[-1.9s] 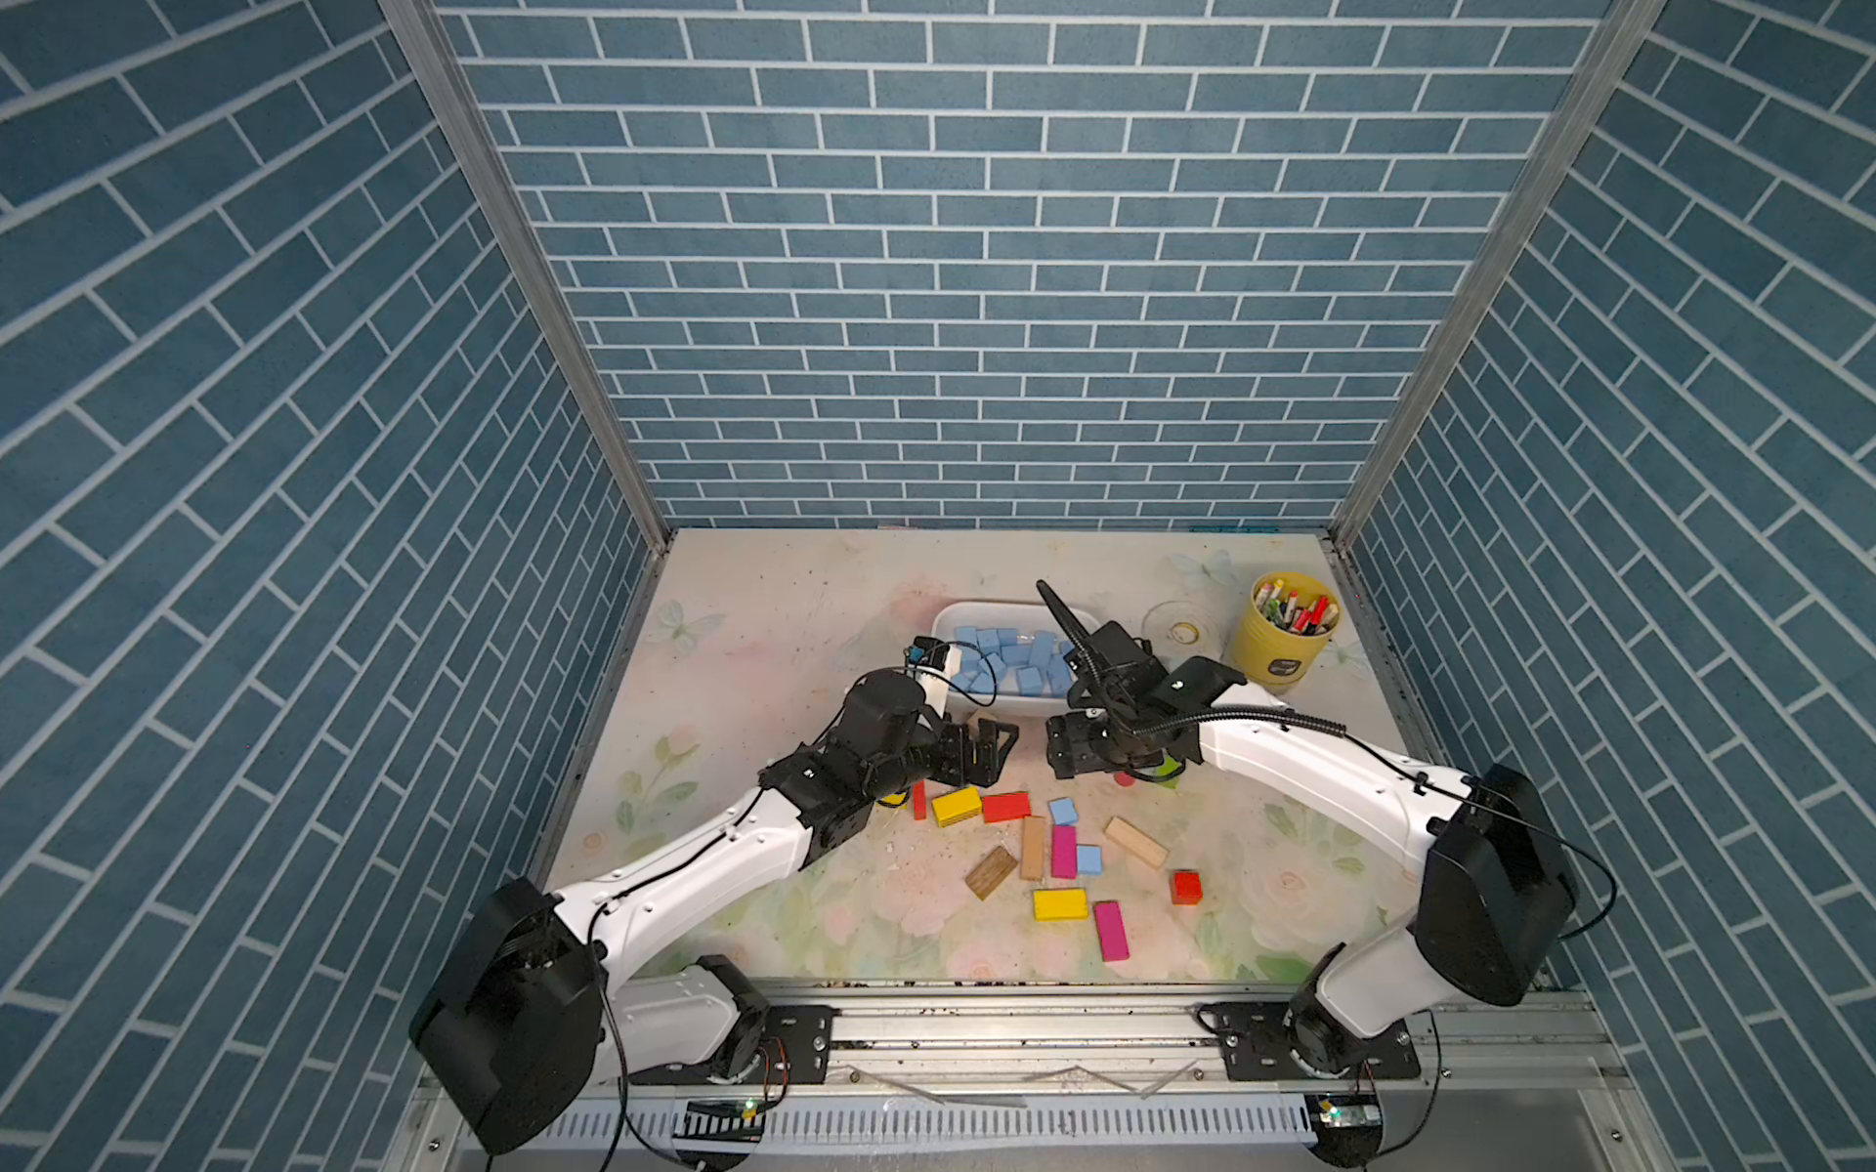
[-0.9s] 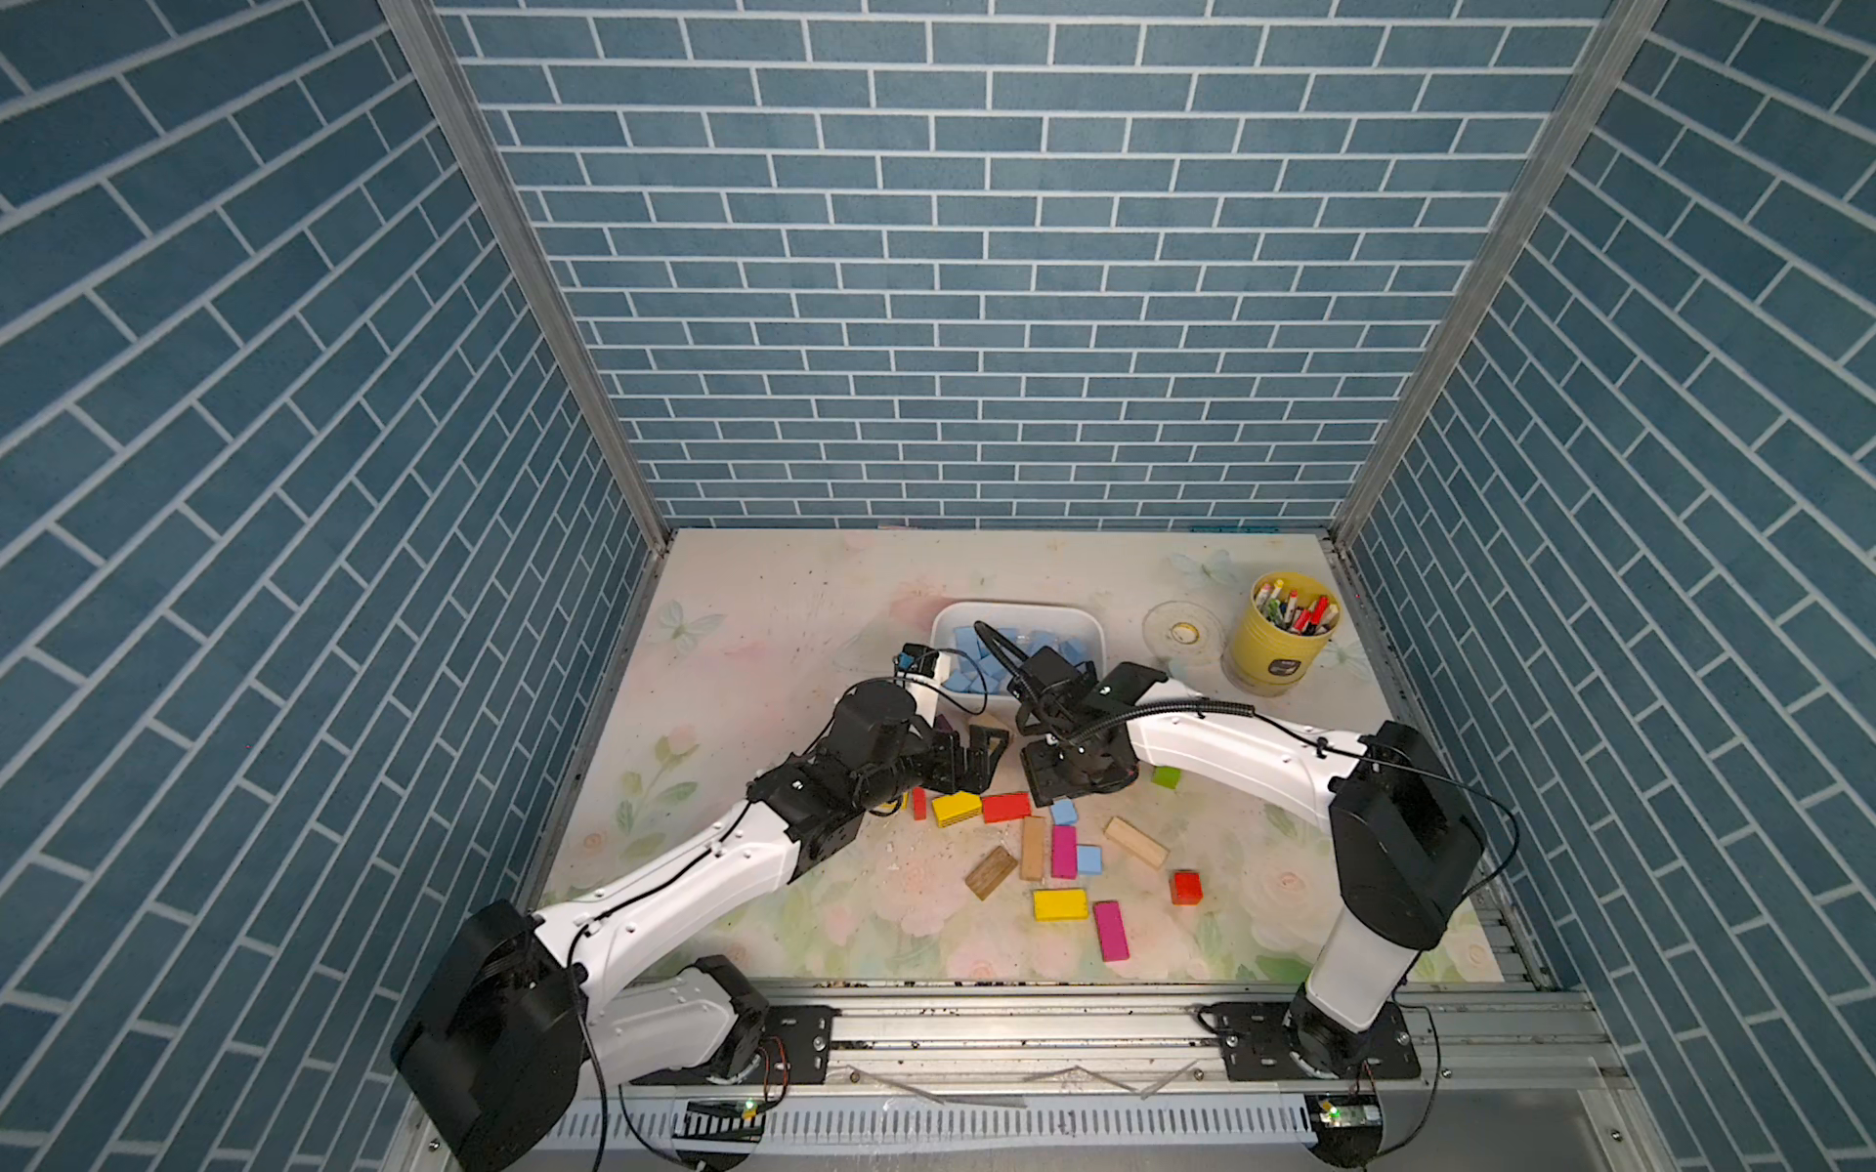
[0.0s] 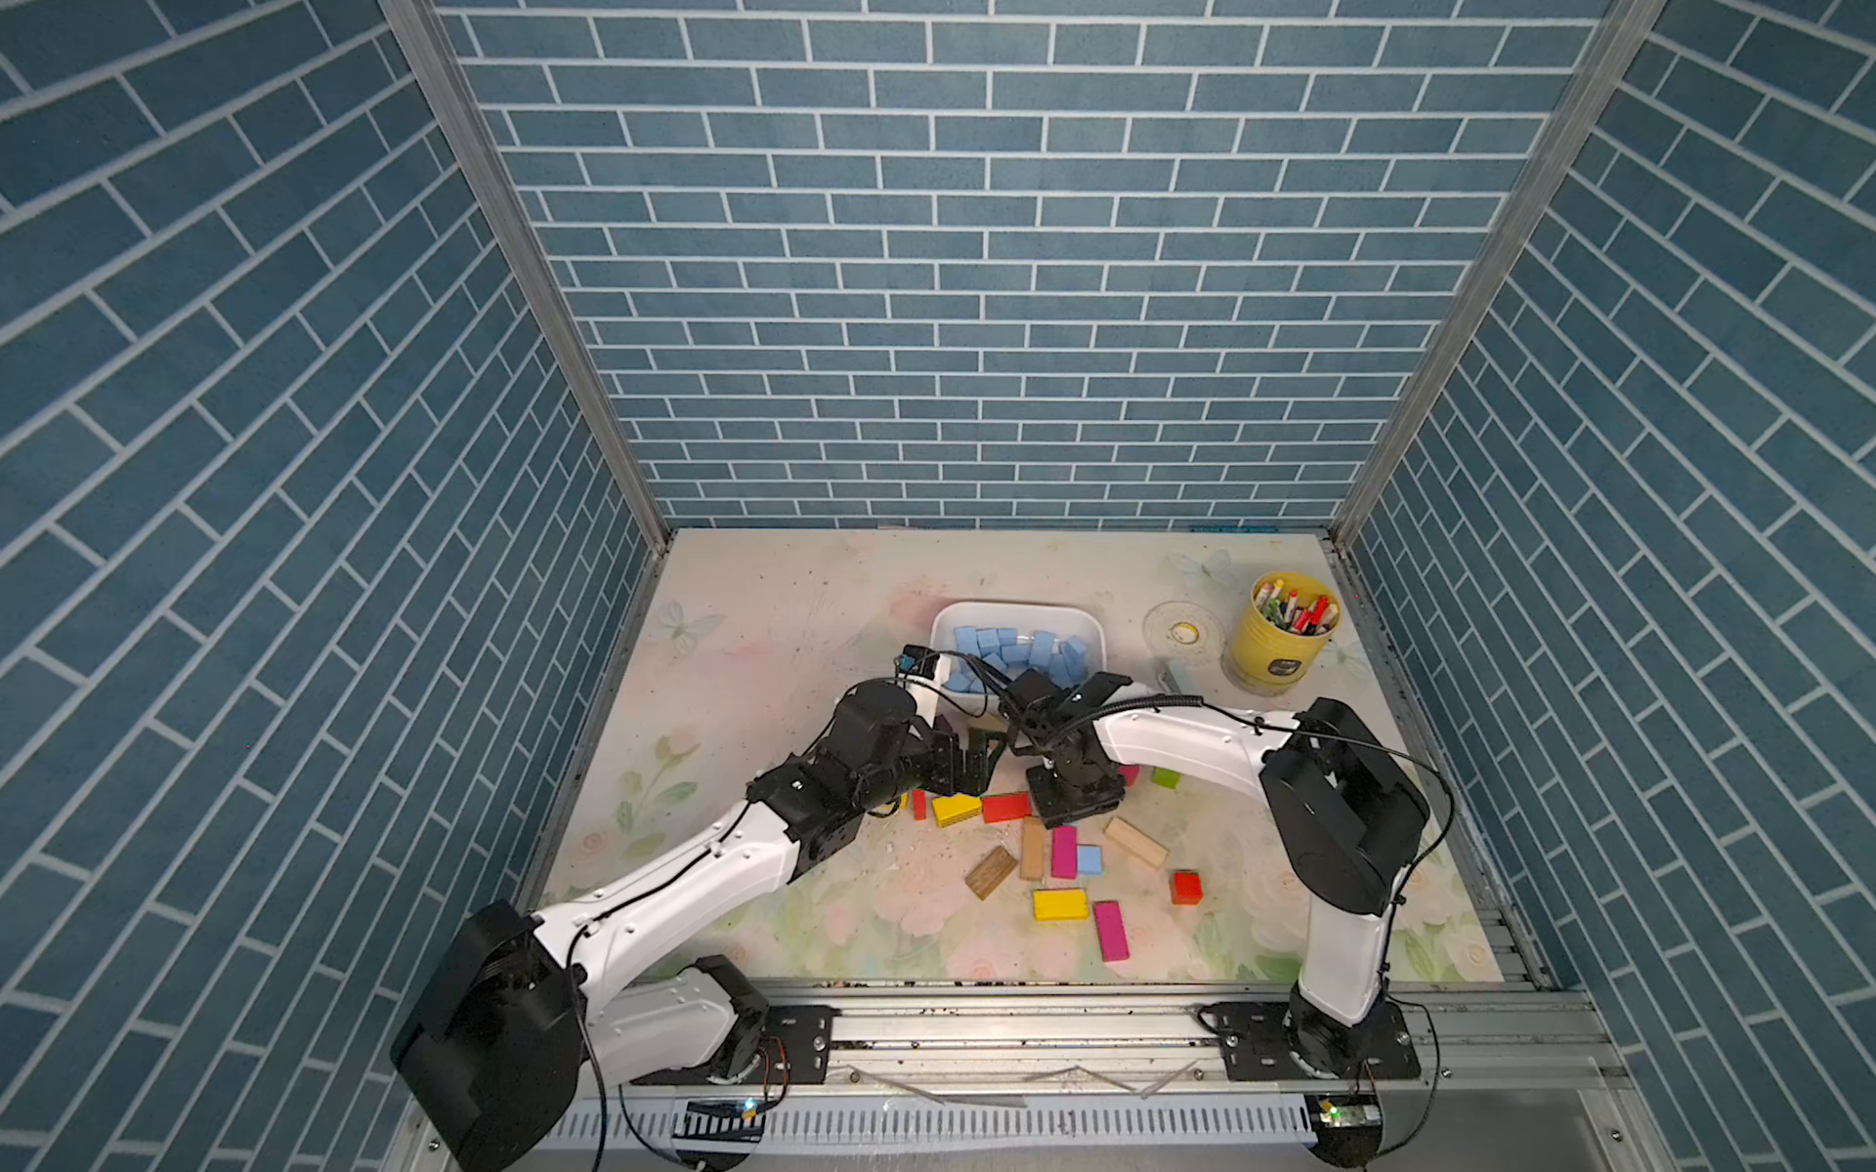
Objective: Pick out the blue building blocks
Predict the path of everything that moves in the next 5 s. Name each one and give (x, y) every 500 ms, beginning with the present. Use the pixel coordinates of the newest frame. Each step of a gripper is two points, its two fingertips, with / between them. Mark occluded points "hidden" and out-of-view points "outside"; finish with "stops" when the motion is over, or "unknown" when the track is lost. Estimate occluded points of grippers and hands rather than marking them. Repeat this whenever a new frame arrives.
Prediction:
robot's right gripper: (1049, 822)/(1083, 812) (1057, 820)/(1076, 814) (1053, 729)/(1074, 726) (1027, 641)/(1046, 640) (1012, 656)/(1038, 655) (1002, 652)/(1050, 651) (1072, 675)/(1127, 673) (1086, 798)/(1146, 783) (1081, 859)/(1137, 835) (1086, 878)/(1130, 854) (1082, 883)/(1118, 861)

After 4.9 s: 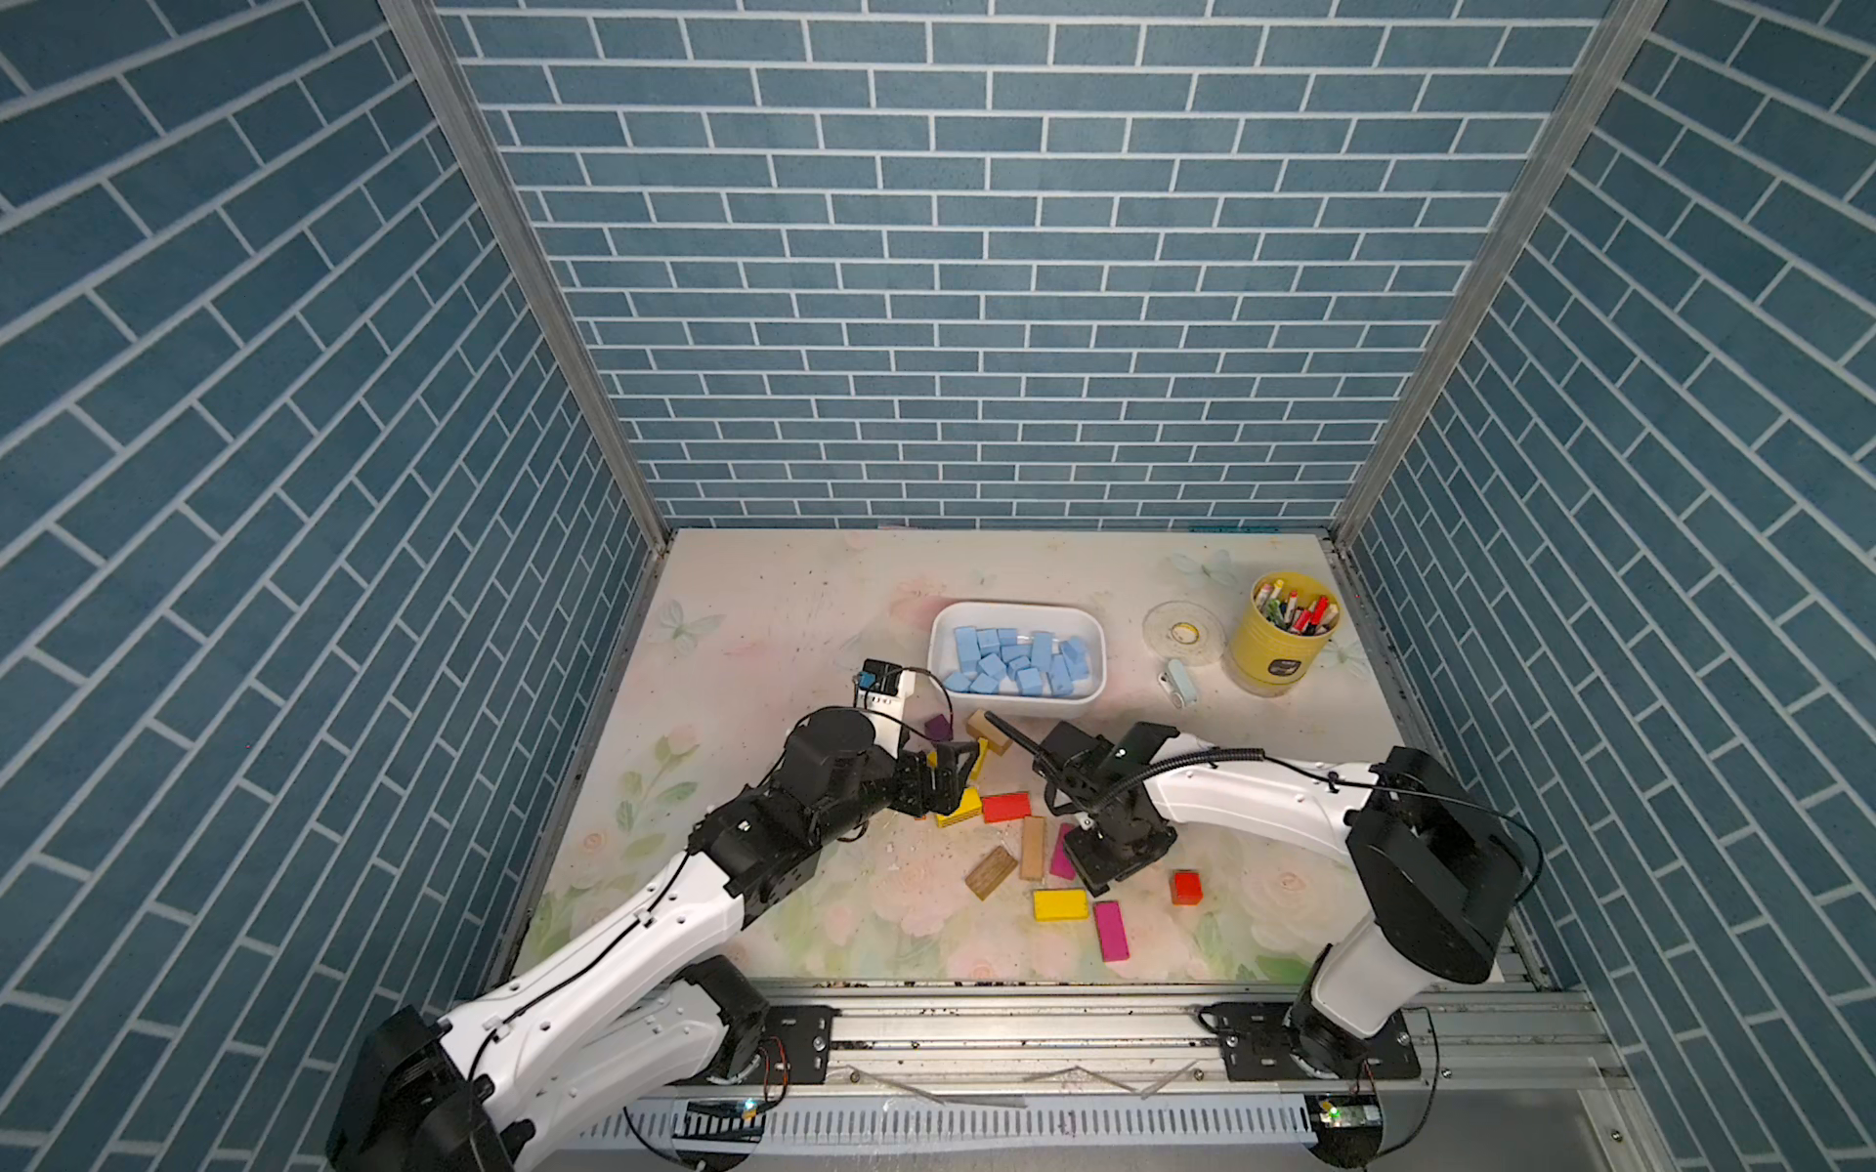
robot's left gripper: (910, 732)/(977, 749) (909, 733)/(977, 750) (909, 732)/(977, 750) (908, 731)/(976, 749) (898, 730)/(967, 748) (887, 730)/(956, 747) (885, 735)/(955, 753) (887, 737)/(956, 754) (859, 729)/(935, 738) (786, 698)/(871, 701) (734, 704)/(815, 698)
robot's right gripper: (1087, 886)/(1124, 864) (1076, 879)/(1107, 859) (1074, 873)/(1101, 854) (1076, 854)/(1101, 837) (1065, 762)/(1093, 750) (1025, 670)/(1053, 661) (1012, 654)/(1037, 647) (1001, 647)/(1050, 639) (1044, 615)/(1104, 606) (1165, 688)/(1246, 680) (1269, 712)/(1354, 731)

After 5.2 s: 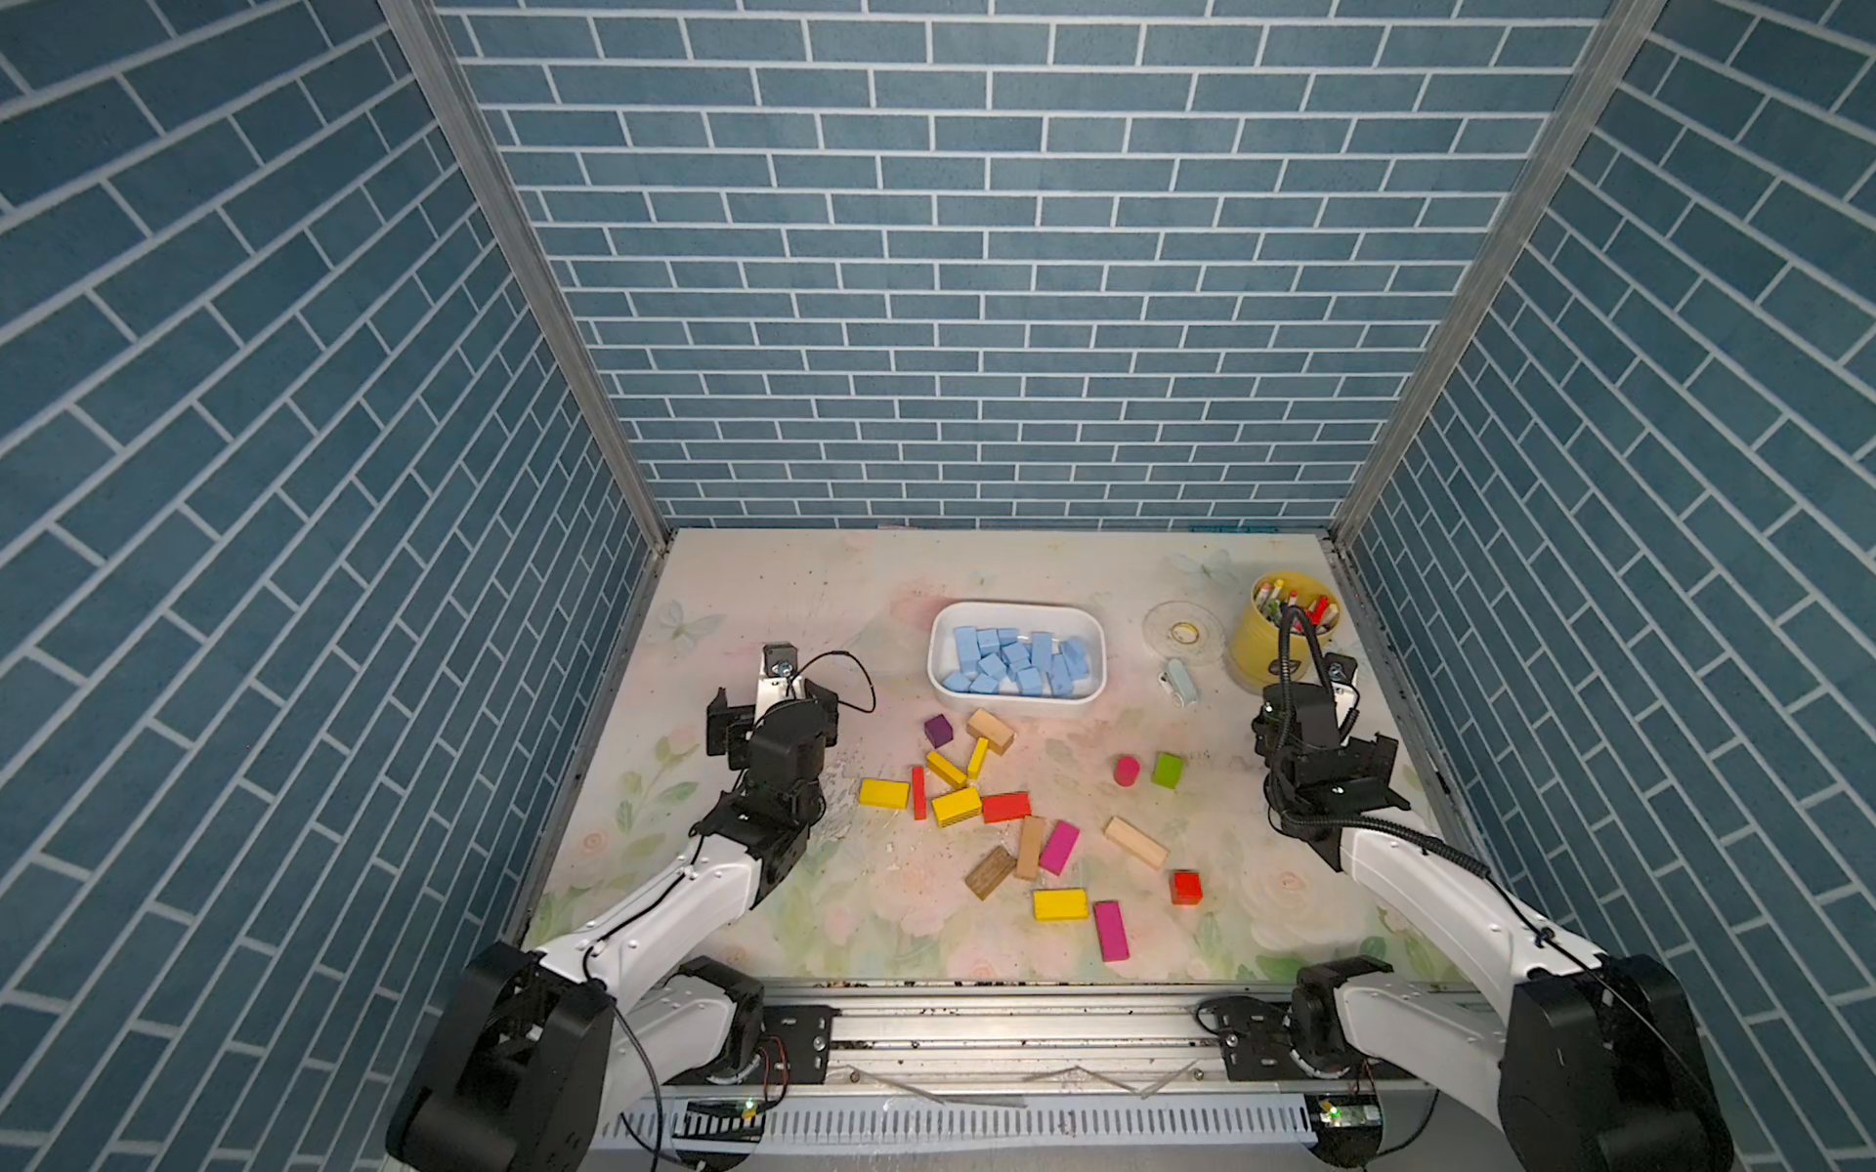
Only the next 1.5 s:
robot's right gripper: (1293, 716)/(1376, 740) (1276, 704)/(1354, 722) (1275, 697)/(1350, 715) (1241, 693)/(1309, 702)

